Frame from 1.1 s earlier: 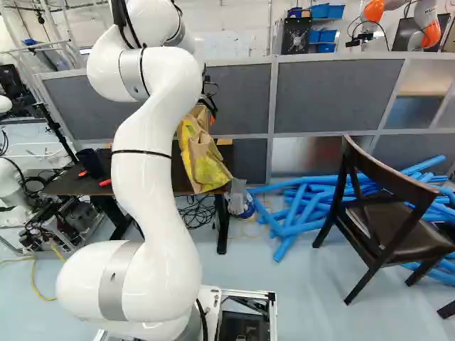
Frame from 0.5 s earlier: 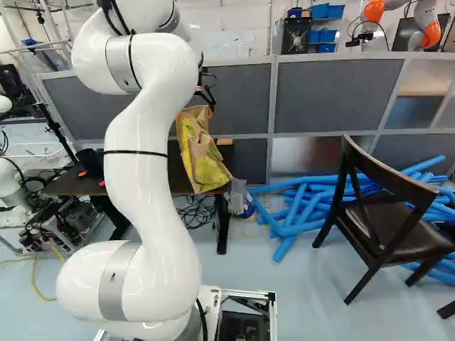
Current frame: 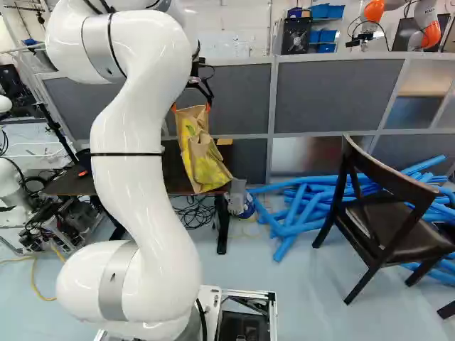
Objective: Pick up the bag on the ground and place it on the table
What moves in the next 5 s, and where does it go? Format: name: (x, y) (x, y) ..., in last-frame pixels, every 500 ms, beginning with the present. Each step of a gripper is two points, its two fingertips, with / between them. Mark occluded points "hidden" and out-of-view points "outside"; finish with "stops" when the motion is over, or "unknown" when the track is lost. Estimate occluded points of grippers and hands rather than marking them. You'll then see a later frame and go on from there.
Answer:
black gripper with orange fingertips: (174, 112)/(208, 112) (174, 112)/(208, 110) (174, 112)/(208, 110) (175, 113)/(208, 110) (175, 114)/(208, 109) (175, 114)/(209, 109) (177, 115)/(211, 109) (179, 118)/(214, 110) (183, 122)/(216, 116) (189, 128)/(221, 122) (194, 136)/(226, 129)

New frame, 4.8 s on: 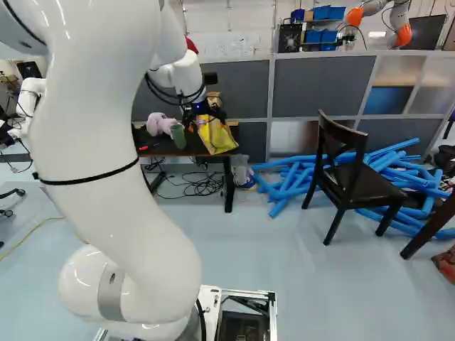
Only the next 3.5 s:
black gripper with orange fingertips: (192, 132)/(224, 126) (197, 141)/(230, 135) (200, 152)/(232, 146) (200, 162)/(232, 156) (199, 170)/(232, 164) (198, 176)/(231, 170) stops

